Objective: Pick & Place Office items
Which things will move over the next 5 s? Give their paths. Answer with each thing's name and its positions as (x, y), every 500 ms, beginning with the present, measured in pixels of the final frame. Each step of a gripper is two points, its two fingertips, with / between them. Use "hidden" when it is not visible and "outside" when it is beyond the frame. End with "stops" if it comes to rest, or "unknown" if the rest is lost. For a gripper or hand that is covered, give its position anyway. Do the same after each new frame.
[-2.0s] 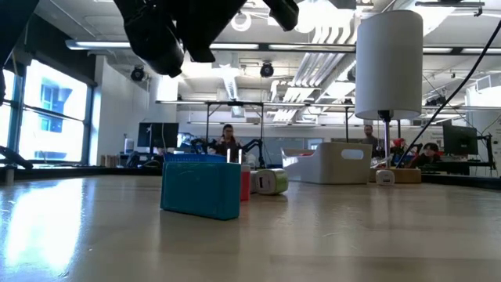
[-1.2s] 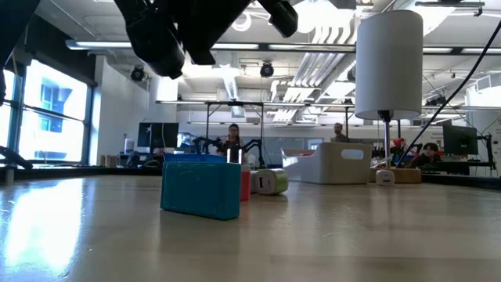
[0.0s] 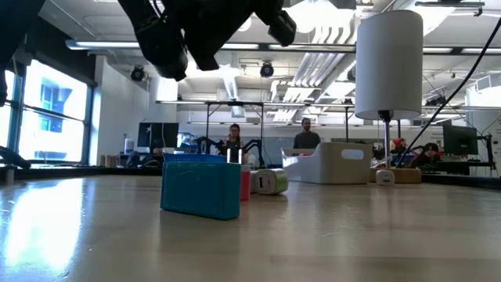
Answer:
red charger block: hidden hidden hidden hidden (319, 23) (317, 22) (314, 21) (305, 12) (298, 11) (291, 7) (287, 5)
robot's left gripper: outside outside outside (295, 57)/(288, 32) (284, 54)/(278, 24) (288, 52)/(286, 30) (290, 45)/(291, 30) (289, 46)/(288, 30) (292, 36)/(289, 12) (308, 28)/(309, 3) (312, 21)/outside
robot's right gripper: outside outside outside outside outside/(309, 14) (300, 11)/(303, 25) (298, 8)/(301, 22) outside/(292, 3) outside/(287, 7) outside outside

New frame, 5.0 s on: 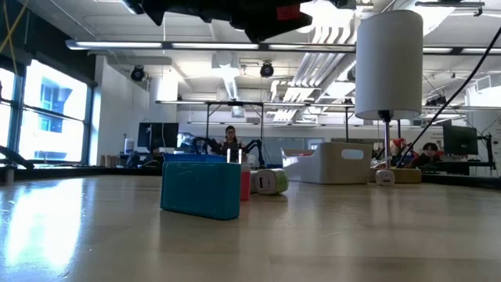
red charger block: (287, 5) (288, 5) (287, 9) (287, 7) (287, 9) (272, 23) (263, 36) (258, 33) (256, 32) (255, 34) (263, 45)
robot's left gripper: (312, 21)/outside (312, 16)/(313, 2) (311, 20)/(312, 5) (311, 21)/(311, 7) (310, 23)/(311, 8) (293, 41)/(295, 27) (272, 66)/(280, 60) (259, 60)/(269, 60) (258, 58)/(268, 58) (256, 59)/(266, 60) (263, 67)/(273, 71)
robot's right gripper: outside outside outside outside outside outside outside (299, 6)/(309, 28) outside/(284, 18) outside/(277, 22) outside/(270, 22)

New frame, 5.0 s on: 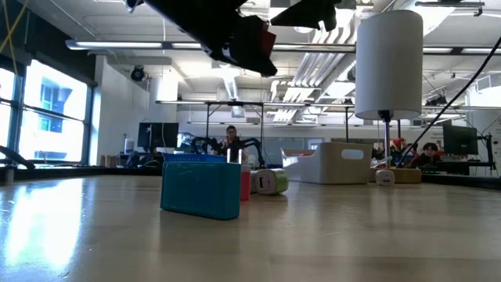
robot's left gripper: (263, 67)/(273, 71) (264, 60)/(275, 63) (264, 58)/(274, 62) (265, 56)/(274, 62) (268, 57)/(275, 63) (268, 61)/(275, 68) (265, 65)/(271, 72) (265, 65)/(272, 72) (261, 65)/(270, 72) (260, 64)/(269, 71) (266, 62)/(275, 68)
robot's right gripper: outside/(270, 22) outside/(273, 28) (255, 19)/(275, 41) (258, 29)/(278, 52) (255, 30)/(272, 59) (254, 33)/(271, 65) (251, 30)/(270, 59) (253, 39)/(269, 60) (258, 49)/(264, 57) (257, 49)/(264, 59) (254, 51)/(263, 66)

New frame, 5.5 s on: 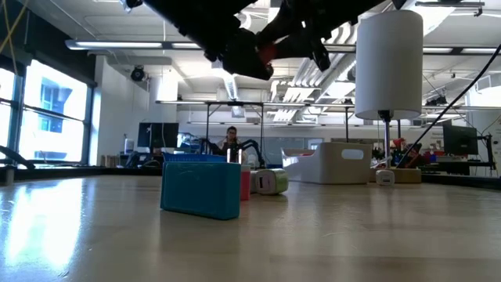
red charger block: (261, 54) (262, 52) (261, 63) (311, 66) (338, 98) (330, 128) (330, 145) hidden hidden hidden hidden
robot's left gripper: (262, 62)/(272, 69) (265, 56)/(273, 65) (267, 54)/(278, 65) (255, 62)/(267, 62) (248, 90)/(258, 79) (248, 93)/(256, 79) (243, 97)/(250, 81) (245, 92)/(251, 72) (243, 88)/(247, 64) (243, 91)/(249, 68) (233, 101)/(239, 80)
robot's right gripper: (255, 53)/(260, 63) (254, 46)/(260, 55) (257, 51)/(262, 60) (305, 58)/(311, 62) (342, 95)/(349, 93) (330, 127)/(336, 123) (330, 141)/(336, 137) (328, 149)/(334, 145) (325, 157)/(338, 153) (320, 132)/(333, 130) (338, 59)/(344, 72)

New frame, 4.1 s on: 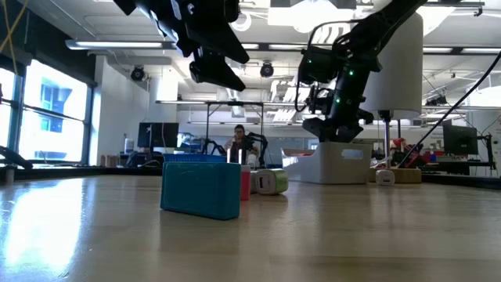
robot's left gripper: (243, 88)/(247, 63) (242, 92)/(249, 69) (232, 102)/(237, 81) (188, 126)/(189, 108) (183, 135)/(162, 136) (195, 160)/(162, 171) (208, 179)/(174, 191) (206, 186)/(177, 195) (196, 190)/(185, 193) (191, 157)/(182, 157) (185, 111)/(189, 110)
robot's right gripper: (325, 157)/(337, 152) (320, 119)/(333, 118) (350, 51)/(354, 67) (397, 54)/(396, 74) (386, 82)/(383, 95) (384, 103)/(381, 112) (374, 97)/(372, 108) (382, 86)/(376, 101) (380, 83)/(373, 98) (379, 82)/(372, 97) (375, 74)/(366, 91)

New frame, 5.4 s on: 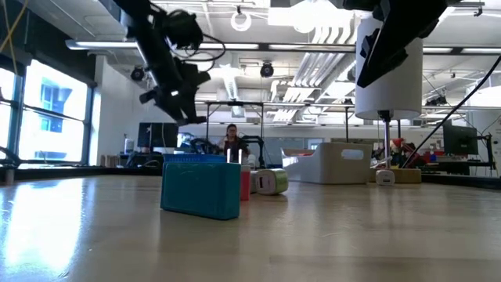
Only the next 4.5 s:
robot's left gripper: (185, 122)/(193, 121) (185, 155)/(194, 154) (184, 161)/(198, 159) (189, 153)/(202, 149) (200, 127)/(208, 124) (183, 119)/(187, 114) (169, 113)/(167, 106) (177, 110)/(177, 104) stops
robot's right gripper: (370, 70)/(361, 88) (359, 70)/(352, 85) (353, 64)/(345, 80) (353, 64)/(346, 80) (355, 61)/(344, 76) (359, 102)/(337, 106) (298, 134)/(279, 121) (292, 177)/(267, 158) (281, 185)/(256, 165) (286, 189)/(262, 174)

